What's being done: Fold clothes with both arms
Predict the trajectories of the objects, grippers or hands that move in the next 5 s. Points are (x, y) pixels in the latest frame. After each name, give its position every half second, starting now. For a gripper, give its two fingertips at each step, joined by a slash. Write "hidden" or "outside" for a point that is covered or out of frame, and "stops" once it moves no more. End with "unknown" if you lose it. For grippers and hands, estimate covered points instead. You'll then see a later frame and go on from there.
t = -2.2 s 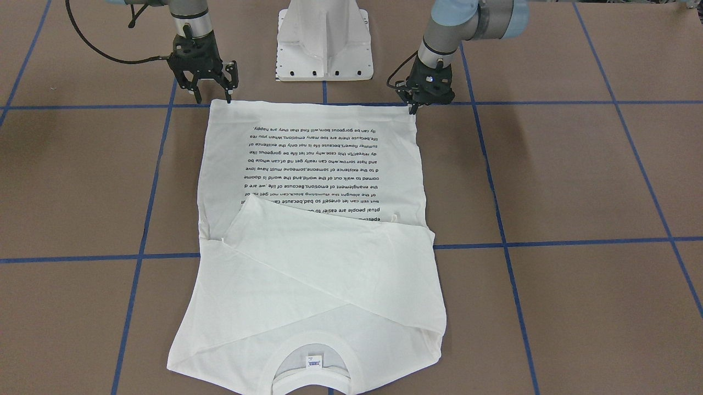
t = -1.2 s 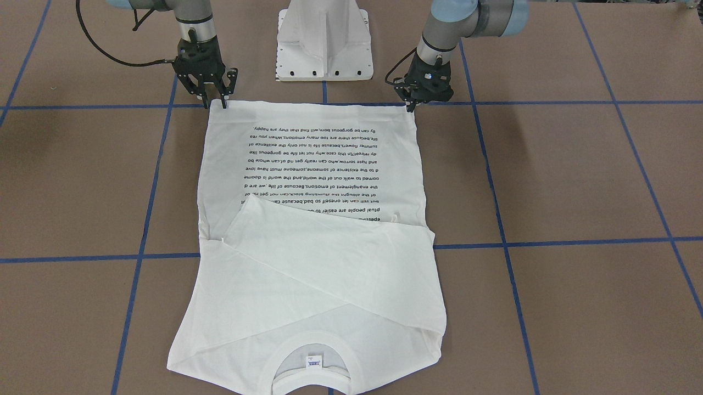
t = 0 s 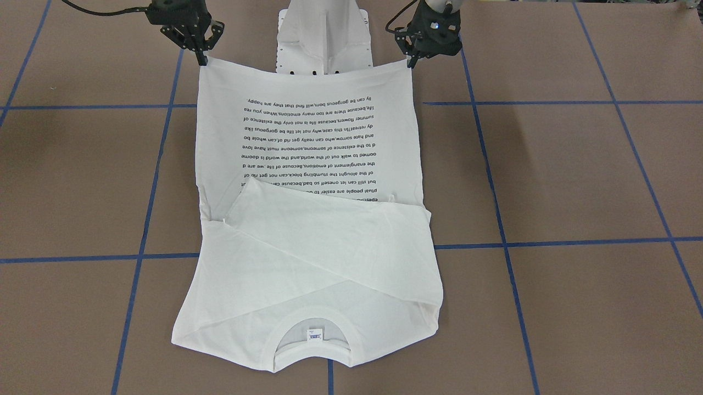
white printed T-shirt: (311, 217) (312, 203) (312, 203) (312, 227) (312, 247) (314, 251) (315, 253) (315, 253) (315, 253) (315, 253) (321, 251)
robot's left gripper: (410, 69)/(410, 69) (420, 43)/(419, 43) (437, 89)/(437, 89) (443, 133)/(443, 133) (445, 202)/(445, 202) (453, 263)/(452, 263) (449, 276)/(448, 276) (450, 265)/(439, 264) (468, 217)/(431, 212) (443, 187)/(407, 182) (427, 186)/(413, 185)
robot's right gripper: (206, 67)/(205, 67) (192, 41)/(191, 41) (181, 83)/(180, 83) (153, 125)/(152, 125) (167, 191)/(166, 190) (184, 246)/(182, 246) (199, 264)/(198, 264) (202, 269)/(186, 269) (199, 262)/(152, 265) stops

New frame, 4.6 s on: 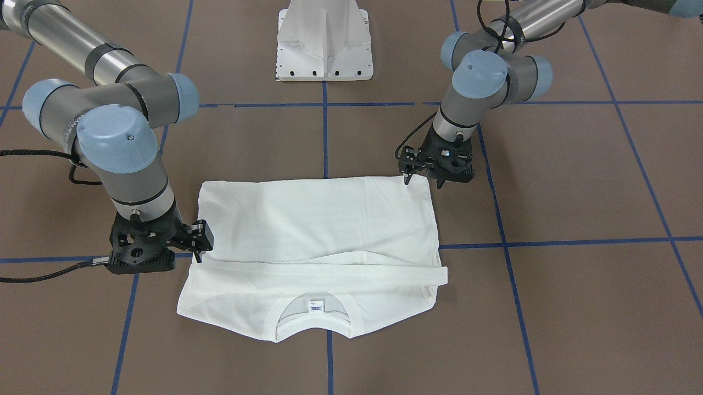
white printed T-shirt: (315, 253) (322, 251) (334, 249) (390, 260) (446, 271) (449, 272) (449, 272) (449, 272) (449, 272) (427, 269) (402, 265)
robot's left gripper: (439, 186)/(406, 182) (424, 186)/(415, 185) (445, 189)/(445, 189) (530, 240)/(529, 240) (582, 306)/(582, 306) (598, 304)/(571, 299) (600, 286)/(551, 278) (585, 279)/(538, 272) (581, 278)/(534, 271) (577, 276)/(530, 269) (574, 275)/(528, 268)
robot's right gripper: (198, 259)/(148, 263) (199, 258)/(150, 262) (203, 258)/(154, 262) (210, 256)/(161, 260) (230, 245)/(183, 248) (277, 228)/(233, 228) (330, 210)/(294, 199) (348, 217)/(320, 205) (347, 214)/(322, 203) (339, 214)/(328, 209) (321, 222)/(319, 221)

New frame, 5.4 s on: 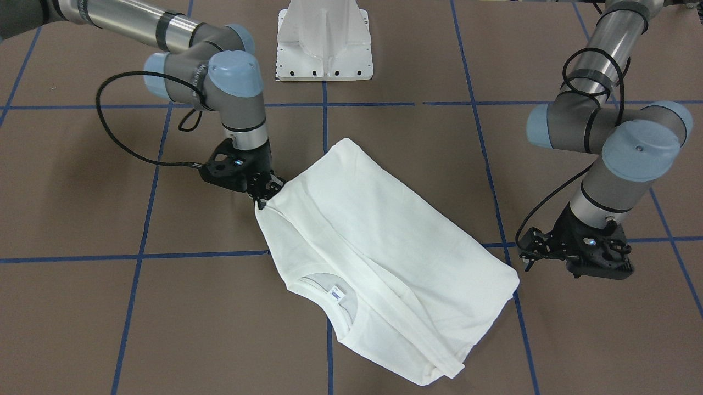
white printed T-shirt: (380, 262) (360, 239) (340, 216) (331, 205) stops
robot's left gripper: (573, 274)/(527, 267) (572, 272)/(526, 265) (573, 269)/(527, 262) (572, 269)/(526, 261) (571, 268)/(525, 260) (569, 267)/(523, 259) (567, 266)/(521, 258) (561, 264)/(516, 256) (560, 258)/(515, 250) stops
robot's right gripper: (262, 207)/(260, 206) (250, 143)/(248, 143) (268, 112)/(267, 112) (276, 94)/(275, 94) (284, 105)/(259, 101) (302, 151)/(263, 145) (332, 191)/(294, 184) (328, 200)/(291, 194) (317, 200)/(281, 195) (300, 199)/(265, 194) (246, 202)/(208, 200)

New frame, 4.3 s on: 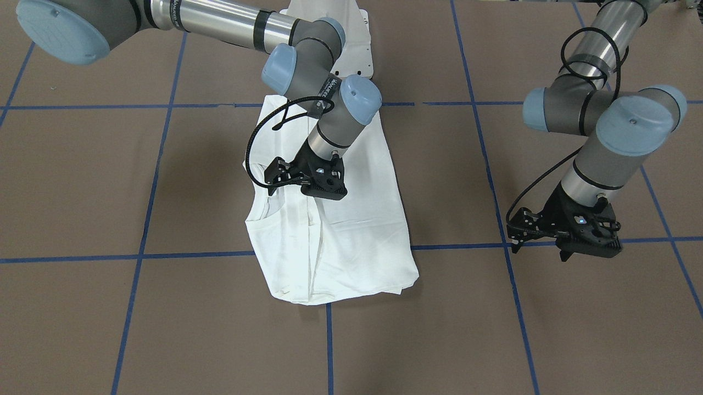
robot's left gripper: (560, 258)/(515, 250) (560, 258)/(515, 250) (559, 257)/(514, 249) (559, 257)/(514, 249) (559, 257)/(514, 249) (559, 257)/(515, 249) (559, 256)/(514, 247) (558, 255)/(513, 247) (555, 254)/(510, 246) (551, 253)/(507, 244) (521, 225)/(480, 217)
robot's right gripper: (307, 199)/(271, 194) (270, 202)/(234, 199) (210, 196)/(170, 196) (247, 175)/(205, 173) (284, 149)/(247, 140) (288, 147)/(254, 133) (288, 158)/(255, 142) (274, 154)/(241, 136) (242, 131)/(208, 117) (224, 124)/(187, 113) (239, 124)/(198, 117)

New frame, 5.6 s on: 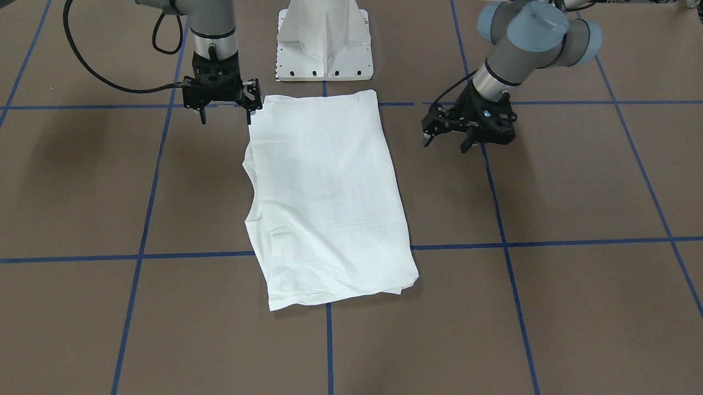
robot's left gripper: (461, 151)/(426, 145) (416, 118)/(385, 117) (394, 102)/(368, 102) (386, 98)/(360, 98) (377, 102)/(356, 102) (366, 102)/(365, 102) stops
robot's right gripper: (248, 123)/(207, 123) (248, 124)/(208, 124) (248, 125)/(207, 124) (248, 126)/(207, 125) (248, 126)/(207, 125) (247, 126)/(207, 125) (258, 120)/(222, 112) (276, 119)/(252, 105) (279, 112)/(260, 97) (279, 113)/(262, 99) (272, 113)/(268, 110)

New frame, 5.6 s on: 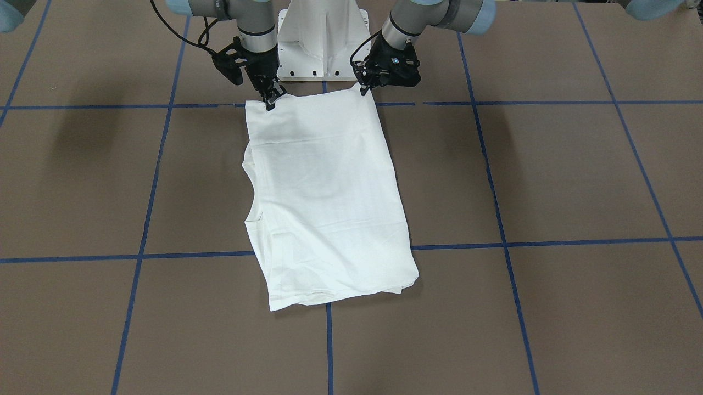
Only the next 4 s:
white printed T-shirt: (327, 201) (330, 160) (334, 167) (338, 178) (343, 189) (348, 196) (349, 199) stops
robot's left gripper: (364, 94)/(363, 94) (368, 54)/(367, 54) (379, 49)/(378, 49) (397, 108)/(396, 108) (410, 165)/(409, 165) (421, 197)/(420, 197) (421, 211)/(420, 211) (435, 213)/(411, 213) (463, 211)/(422, 206)
robot's right gripper: (271, 109)/(269, 108) (269, 72)/(268, 71) (267, 58)/(266, 57) (271, 105)/(269, 104) (297, 171)/(296, 170) (306, 201)/(304, 200) (305, 220)/(303, 219) (317, 228)/(294, 220) (341, 210)/(303, 200)

